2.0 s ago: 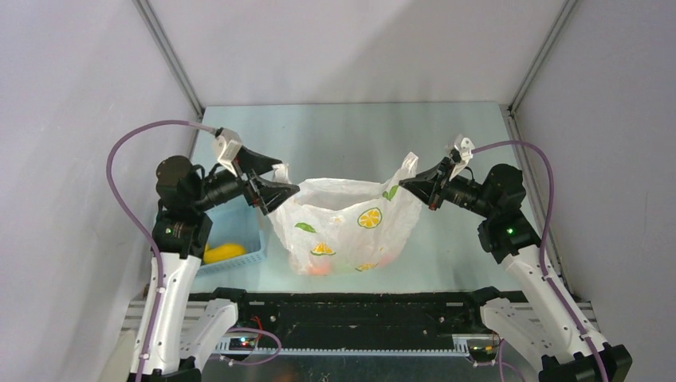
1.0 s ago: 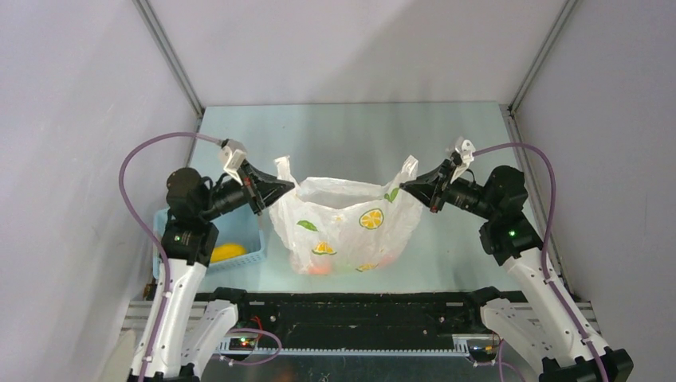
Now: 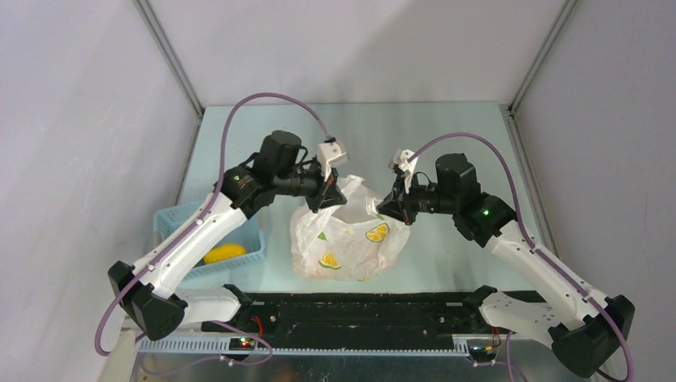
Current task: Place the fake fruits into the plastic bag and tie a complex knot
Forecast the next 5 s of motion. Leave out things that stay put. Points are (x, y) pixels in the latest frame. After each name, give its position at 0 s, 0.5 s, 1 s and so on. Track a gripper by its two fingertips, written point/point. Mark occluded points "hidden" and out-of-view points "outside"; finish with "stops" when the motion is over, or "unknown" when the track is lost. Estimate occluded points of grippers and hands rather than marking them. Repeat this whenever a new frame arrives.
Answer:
robot's left gripper: (347, 201)/(347, 201) (354, 214)/(354, 215) (353, 208)/(359, 226) (355, 206)/(363, 231) (361, 202)/(369, 225) (365, 211)/(365, 212) (361, 215)/(361, 215) (359, 220)/(359, 220) stops
robot's right gripper: (375, 209)/(375, 209) (369, 213)/(369, 213) (368, 213)/(368, 213) (366, 213)/(366, 213) (365, 215)/(365, 215) (366, 215)/(366, 214) (380, 212)/(388, 197) (379, 197)/(389, 180) (362, 202)/(375, 186) (368, 202)/(382, 186) (357, 204)/(367, 189)

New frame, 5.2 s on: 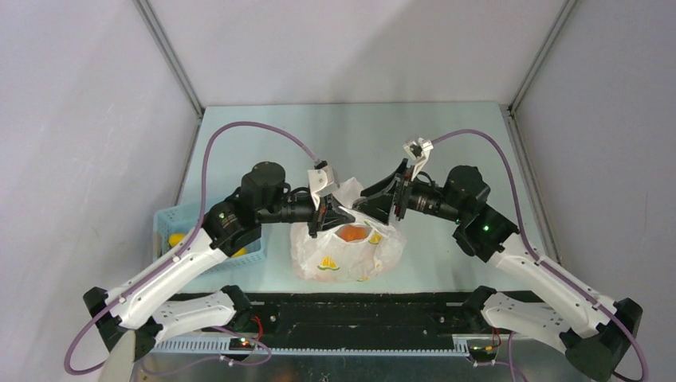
robot's left gripper: (355, 218)/(355, 218) (355, 215)/(356, 217) (355, 213)/(355, 213) (353, 213)/(353, 213) (342, 220)/(342, 220) (340, 220)/(340, 220) (339, 220)/(339, 220) (338, 218)/(338, 218) (334, 219)/(334, 219) (329, 220)/(331, 222) (324, 222)/(328, 227)
robot's right gripper: (353, 204)/(360, 193) (358, 200)/(358, 200) (368, 199)/(368, 199) (356, 227)/(356, 227) (346, 233)/(346, 233) (355, 220)/(355, 220) (361, 205)/(361, 205) (361, 207)/(361, 207) (340, 240)/(340, 240) (334, 238)/(334, 238) (333, 238)/(333, 238)

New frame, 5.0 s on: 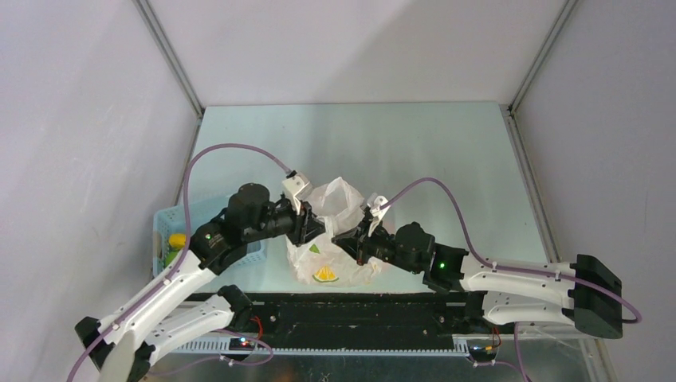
robot's right gripper: (333, 238)/(333, 238) (332, 238)/(332, 238) (332, 239)/(332, 239) (333, 237)/(333, 237) (334, 238)/(334, 238) (333, 237)/(333, 237) (333, 238)/(333, 238) (336, 239)/(339, 236) (350, 223)/(362, 223) (335, 214)/(343, 225) (333, 203)/(338, 216)

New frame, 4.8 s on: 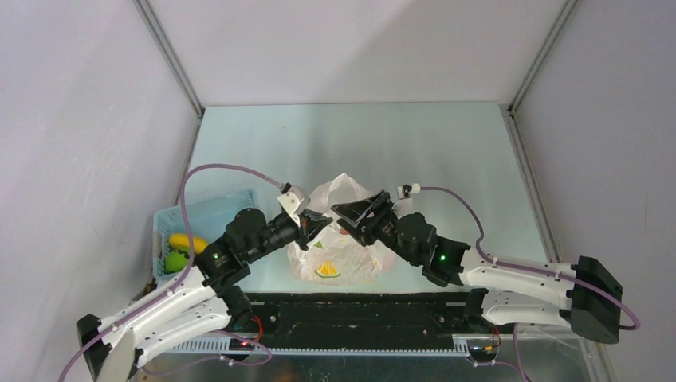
white plastic bag with lemon print: (341, 233) (340, 232) (340, 232) (340, 232) (340, 229) (343, 214) (349, 191) (353, 207) (356, 220) (356, 223) (356, 226)
robot's left gripper: (332, 217)/(332, 217) (332, 219)/(332, 219) (329, 215)/(329, 215) (329, 218)/(329, 218) (332, 218)/(332, 218) (313, 189)/(338, 216) (315, 160)/(336, 173) (341, 166)/(357, 177) (352, 187)/(365, 198) (362, 208)/(367, 216) (369, 206)/(369, 210)
robot's right gripper: (334, 206)/(339, 218) (329, 201)/(334, 211) (327, 205)/(331, 216) (322, 207)/(325, 216) (325, 205)/(325, 205) (329, 172)/(329, 172) (350, 172)/(350, 172) (354, 204)/(354, 204) (358, 204)/(358, 204) (358, 204)/(358, 204) (359, 209)/(359, 209)

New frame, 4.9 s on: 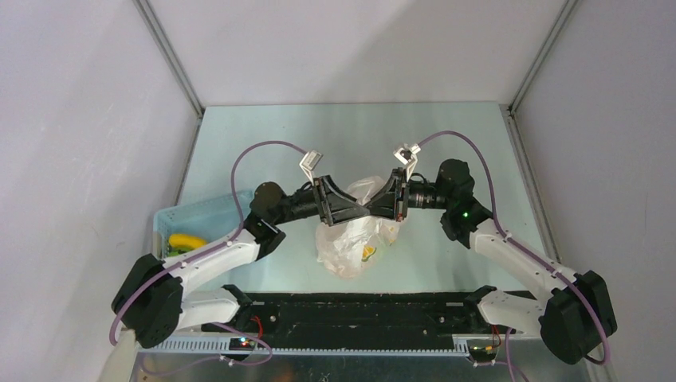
robot's left gripper: (369, 206)/(370, 210) (367, 206)/(365, 207) (358, 205)/(357, 205) (353, 200)/(355, 200) (367, 211)/(367, 212) (374, 209)/(368, 207) (369, 208)/(366, 206) (366, 205)/(365, 205) stops
robot's right gripper: (359, 209)/(359, 209) (364, 210)/(364, 210) (366, 209)/(366, 209) (367, 209)/(367, 209) (365, 209)/(365, 209) (366, 209)/(366, 209) (368, 208)/(368, 208) stops

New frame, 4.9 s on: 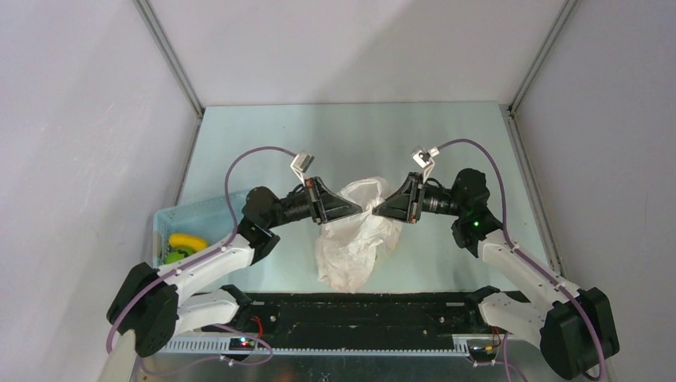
robot's left gripper: (361, 208)/(361, 208) (371, 210)/(371, 211) (381, 217)/(380, 218) (378, 214)/(377, 213) (369, 209)/(369, 208) (368, 209)/(368, 209) (364, 205)/(364, 205) (360, 203)/(360, 203) (336, 175)/(354, 193) (344, 203)/(367, 227) (346, 207)/(373, 229)
robot's right gripper: (373, 209)/(373, 208) (370, 210)/(370, 210) (366, 211)/(366, 211) (370, 209)/(370, 209) (371, 209)/(371, 209) (371, 210)/(371, 210) (372, 212)/(372, 210) (380, 215)/(383, 206) (390, 210)/(399, 202) (386, 219)/(399, 216) (370, 217)/(375, 215)

